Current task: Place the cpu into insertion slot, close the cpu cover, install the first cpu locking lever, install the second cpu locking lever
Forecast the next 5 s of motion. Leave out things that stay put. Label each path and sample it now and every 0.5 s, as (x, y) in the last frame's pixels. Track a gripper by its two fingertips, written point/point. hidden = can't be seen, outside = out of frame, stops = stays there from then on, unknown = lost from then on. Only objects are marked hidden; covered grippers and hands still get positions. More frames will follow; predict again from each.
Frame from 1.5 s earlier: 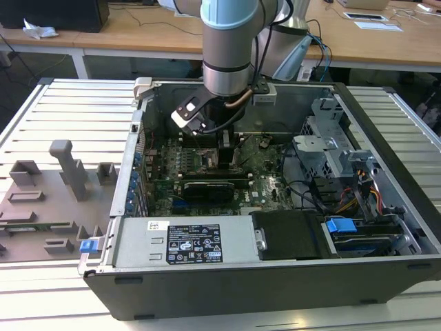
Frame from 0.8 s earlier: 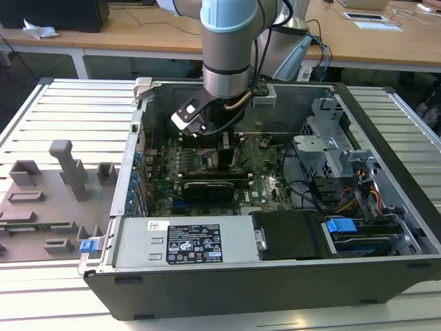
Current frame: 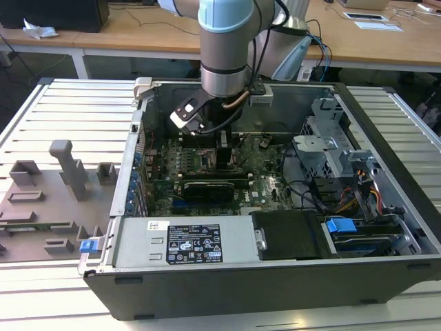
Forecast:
gripper: (222, 168)/(220, 154) (220, 166)/(219, 152) (220, 167)/(218, 154) (219, 168)/(218, 154) (219, 169)/(218, 155) (220, 169)/(218, 154) (220, 167)/(218, 151) (220, 160)/(219, 149) (220, 150)/(220, 149) (221, 141)/(221, 141) (222, 130)/(222, 130)

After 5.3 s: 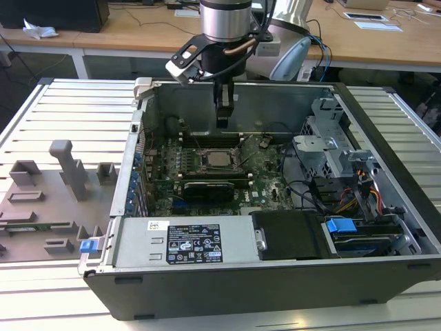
gripper: (222, 128)/(222, 128) (222, 128)/(222, 128) (223, 128)/(223, 128) (232, 128)/(232, 128) (238, 128)/(238, 128) (245, 128)/(245, 128) (254, 128)/(254, 128) (260, 128)/(260, 128) (263, 128)/(263, 128) (266, 128)/(266, 128) (266, 131)/(266, 131)

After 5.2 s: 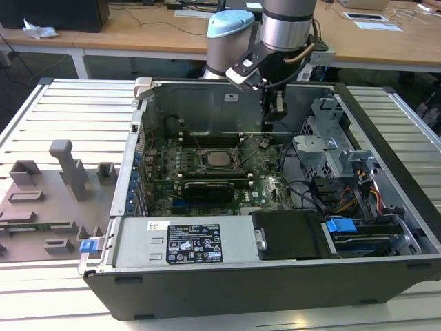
gripper: (265, 133)/(265, 133) (264, 137)/(264, 137) (264, 140)/(264, 140) (263, 142)/(263, 141) (263, 143)/(263, 143) (263, 145)/(263, 145) (263, 146)/(263, 146) (263, 148)/(263, 148) (263, 150)/(262, 149) stops

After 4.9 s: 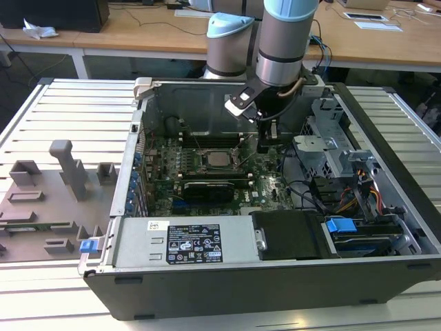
metal cpu cover: (245, 150) (245, 150) (245, 150) (245, 150) (245, 150) (244, 149) (240, 148) (238, 147) (236, 147) (234, 146) (228, 147)
gripper: (262, 153)/(262, 152) (259, 153)/(259, 153) (258, 152)/(258, 152) (259, 148)/(259, 148) (259, 145)/(259, 145) (259, 145)/(259, 145) (254, 145)/(254, 145) (250, 145)/(250, 145) (248, 145)/(247, 145) (245, 145)/(245, 145) (242, 145)/(242, 145)

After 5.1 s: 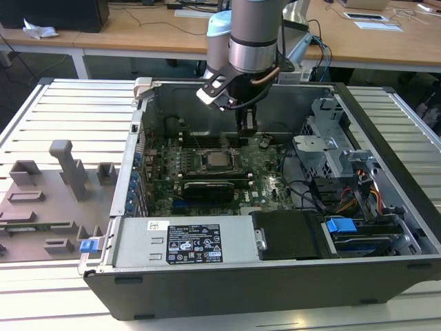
metal cpu cover: (227, 148) (219, 159) stops
gripper: (242, 145)/(242, 145) (239, 145)/(238, 145) (236, 145)/(236, 145) (233, 145)/(233, 145) (230, 145)/(230, 145) (227, 145)/(227, 145) (225, 145)/(225, 145) (220, 149)/(220, 149) (219, 146)/(219, 146) (220, 137)/(219, 137) (220, 136)/(220, 136)

